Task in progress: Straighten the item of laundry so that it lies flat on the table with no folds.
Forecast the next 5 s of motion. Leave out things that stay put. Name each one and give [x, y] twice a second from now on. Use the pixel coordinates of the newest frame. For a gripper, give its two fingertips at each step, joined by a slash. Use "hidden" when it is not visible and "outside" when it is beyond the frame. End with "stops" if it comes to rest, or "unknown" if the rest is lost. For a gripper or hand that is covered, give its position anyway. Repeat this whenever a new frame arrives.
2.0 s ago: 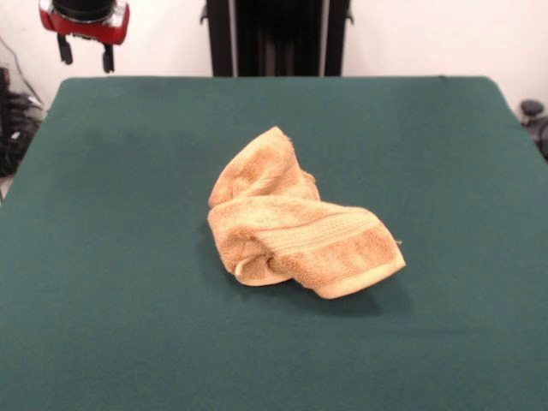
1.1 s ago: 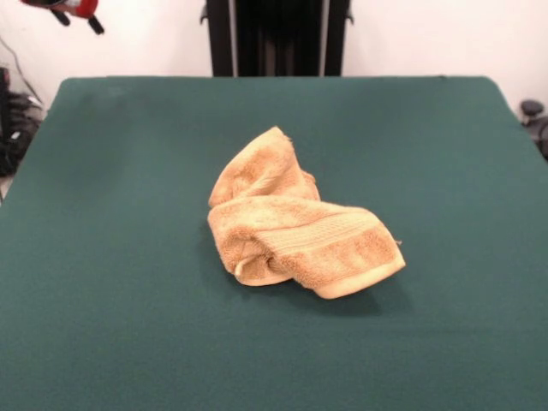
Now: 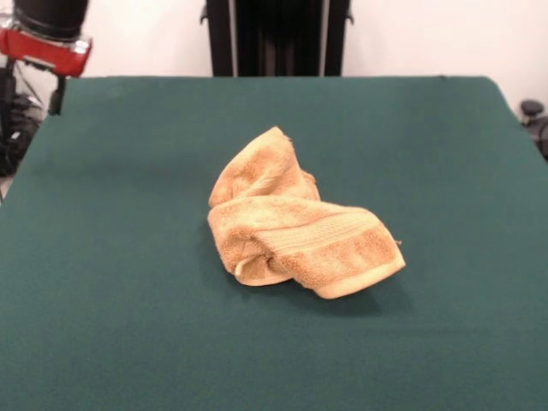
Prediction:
gripper: [46, 108]/[11, 97] [116, 95]/[83, 77] [116, 94]/[88, 77] [115, 102]/[88, 85] [171, 119]/[144, 104] [213, 117]/[186, 102] [240, 99]/[213, 83] [256, 85]/[229, 68] [261, 100]/[236, 83] [239, 121]/[217, 103] [248, 127]/[229, 108]

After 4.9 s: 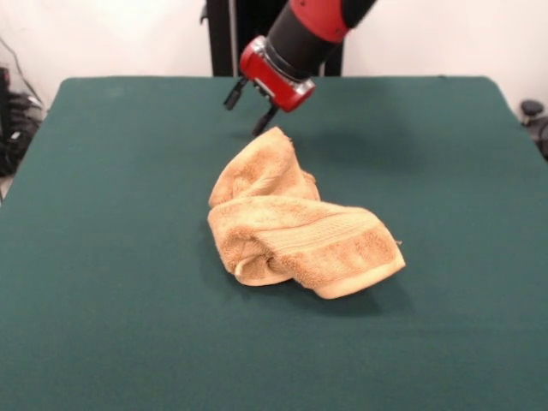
orange towel: [293, 223] [293, 223] [293, 223] [293, 223] [293, 223] [293, 224] [298, 231] [305, 240] [308, 244] [308, 241] [308, 239]
gripper: [249, 128]/[229, 109] [261, 133]/[243, 113] [248, 136]/[230, 117] [211, 136]/[193, 116] [210, 144]/[191, 124] [214, 157]/[194, 137] [235, 182]/[213, 163] [258, 187]/[237, 168] [265, 185]/[244, 164] [241, 192]/[220, 173] [203, 188]/[180, 172]

